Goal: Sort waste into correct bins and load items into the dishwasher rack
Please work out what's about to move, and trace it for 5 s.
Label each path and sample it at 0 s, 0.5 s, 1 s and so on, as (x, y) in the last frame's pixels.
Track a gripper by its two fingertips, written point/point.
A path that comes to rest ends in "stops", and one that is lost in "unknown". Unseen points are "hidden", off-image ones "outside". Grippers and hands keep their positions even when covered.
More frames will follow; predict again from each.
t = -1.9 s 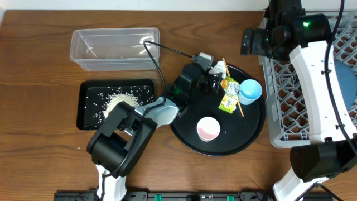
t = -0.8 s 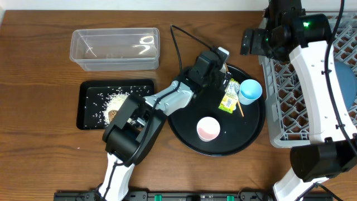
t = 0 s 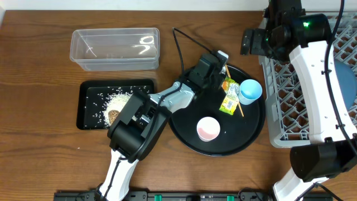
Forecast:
crumpled white napkin: (219, 70) (219, 70) (219, 70) (219, 70) (219, 70) hidden hidden (218, 66) (198, 52) hidden hidden
left gripper: (218, 73)/(224, 77) (219, 74)/(222, 76) (216, 72)/(219, 75) (213, 71)/(217, 73) (211, 70)/(217, 73) (215, 74)/(225, 79) (218, 75)/(223, 78) (216, 70)/(220, 73) (197, 56)/(201, 58) (147, 41)/(155, 42) (121, 37)/(139, 37)

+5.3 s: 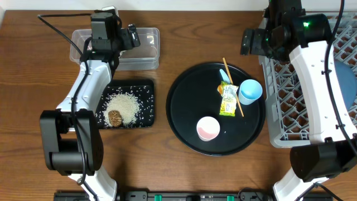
left gripper: (109, 37)/(135, 35) (143, 42)/(162, 47) (187, 58)/(194, 69) (202, 74)/(210, 87) (205, 80)/(217, 91) (210, 83)/(226, 92) (216, 86)/(232, 97) (218, 87)/(234, 99) (218, 87)/(234, 98) (219, 87)/(233, 97) (220, 87)/(231, 95)
right gripper: (245, 32)/(243, 52) (245, 32)/(243, 52) (245, 32)/(243, 52) (244, 31)/(240, 52) (249, 29)/(242, 50) (261, 31)/(254, 50) (266, 34)/(258, 53) (265, 36)/(258, 55) (258, 39)/(251, 59) (247, 41)/(240, 62) (244, 42)/(238, 63)

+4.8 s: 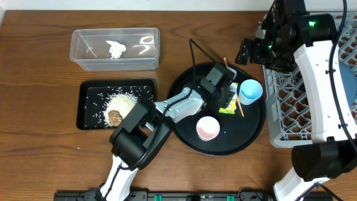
yellow-green snack wrapper: (228, 98) (228, 97) (228, 96) (228, 94) (227, 94) (225, 94) (214, 86) (182, 59) (143, 33) (127, 35) (127, 47)
left gripper: (220, 87)/(231, 96) (220, 86)/(231, 94) (219, 84)/(231, 92) (217, 80)/(231, 86) (220, 80)/(229, 84) (222, 80)/(227, 83) (212, 72)/(216, 75) (176, 47)/(180, 49) (131, 23)/(135, 26) (109, 18)/(116, 22) (103, 14)/(115, 19)

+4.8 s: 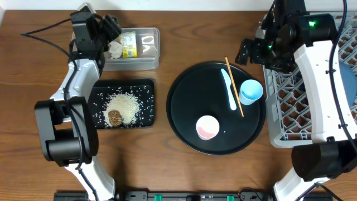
left gripper: (104, 17)/(117, 22) (100, 11)/(112, 14) (97, 8)/(109, 11) (100, 21)/(112, 27) (104, 35)/(117, 42) (109, 49)/(124, 57) (122, 65)/(138, 74) (163, 90)/(171, 102) (191, 104)/(194, 118) (196, 108)/(199, 122) (201, 111)/(204, 125)

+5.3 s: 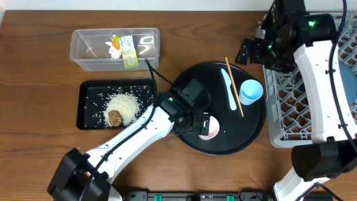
pink cup: (208, 128) (208, 128) (208, 128) (208, 128) (208, 128) (206, 127) (205, 125) (205, 121) (194, 104) (195, 85) (193, 66)
left gripper: (202, 111)/(206, 123) (202, 112)/(207, 124) (200, 115)/(208, 124) (197, 117)/(209, 124) (197, 119)/(206, 124) (198, 121)/(202, 124) (198, 120)/(202, 122) (198, 116)/(202, 118) (185, 101)/(188, 103) (181, 86)/(184, 89) (180, 66)/(181, 69)
right gripper: (244, 42)/(238, 63) (244, 42)/(238, 63) (244, 42)/(238, 63) (244, 42)/(238, 63) (244, 42)/(238, 63) (244, 42)/(238, 63) (244, 42)/(238, 63) (244, 42)/(238, 63) (244, 42)/(238, 63) (244, 42)/(237, 62) (236, 38)/(237, 56)

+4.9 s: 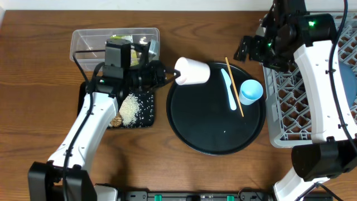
pink cup: (192, 71) (197, 49) (196, 36) (200, 33) (203, 31) (204, 30) (205, 31) (204, 32) (203, 32) (211, 29) (220, 25)
left gripper: (178, 71)/(180, 75) (184, 52)/(185, 55) (182, 41)/(182, 45) (185, 39)/(186, 44) (189, 38)/(189, 43) (190, 37)/(191, 42) (190, 38)/(191, 43) (190, 38)/(191, 45) (190, 38)/(190, 46) (183, 44)/(181, 56) (176, 52)/(171, 66)
right gripper: (242, 40)/(236, 59) (218, 32)/(238, 47) (224, 11)/(228, 36) (216, 12)/(220, 39) (209, 12)/(212, 41) (205, 17)/(212, 41) (205, 19)/(213, 40) (203, 20)/(212, 41) (201, 21)/(211, 42) (209, 19)/(219, 38) (218, 16)/(229, 34)

